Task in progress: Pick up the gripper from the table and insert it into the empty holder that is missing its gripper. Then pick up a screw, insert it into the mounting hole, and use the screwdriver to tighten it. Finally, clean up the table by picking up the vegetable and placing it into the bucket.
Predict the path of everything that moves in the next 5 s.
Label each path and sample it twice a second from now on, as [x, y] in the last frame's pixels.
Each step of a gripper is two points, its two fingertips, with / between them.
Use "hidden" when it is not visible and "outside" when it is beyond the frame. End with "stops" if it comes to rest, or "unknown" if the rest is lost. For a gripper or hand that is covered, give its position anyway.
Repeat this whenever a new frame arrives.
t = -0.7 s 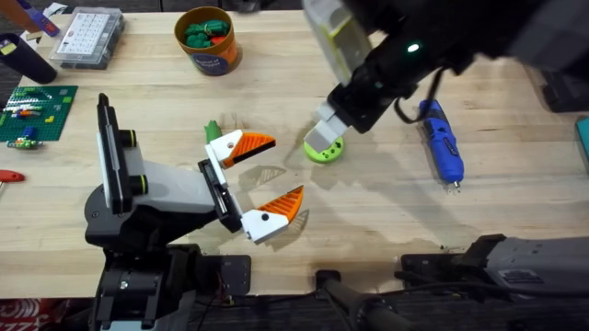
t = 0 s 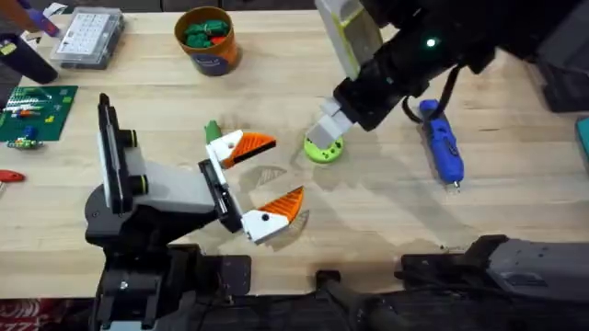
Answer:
robot's right gripper: [318, 135]/[351, 103] [364, 143]/[403, 113] [387, 172]/[426, 144] [382, 172]/[420, 146] [367, 179]/[401, 149] [365, 176]/[399, 147] [349, 170]/[383, 144] [335, 161]/[367, 138] [327, 157]/[357, 136] [326, 150]/[347, 136] [330, 150]/[343, 142]

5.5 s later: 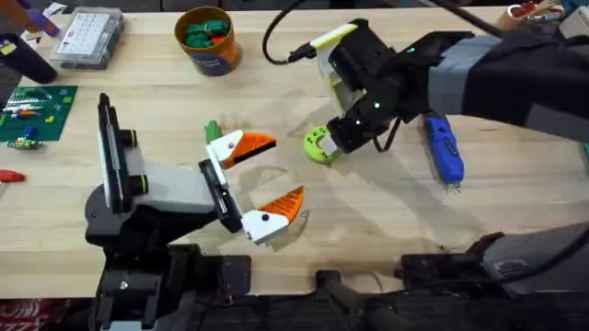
robot's right gripper: [330, 147]/[341, 140] [333, 148]/[340, 144] [334, 147]/[338, 145] [331, 144]/[336, 141] [334, 144]/[337, 142] [333, 142]/[334, 142] [335, 143]/[335, 143] [335, 126]/[335, 126] [335, 103]/[335, 103] stops

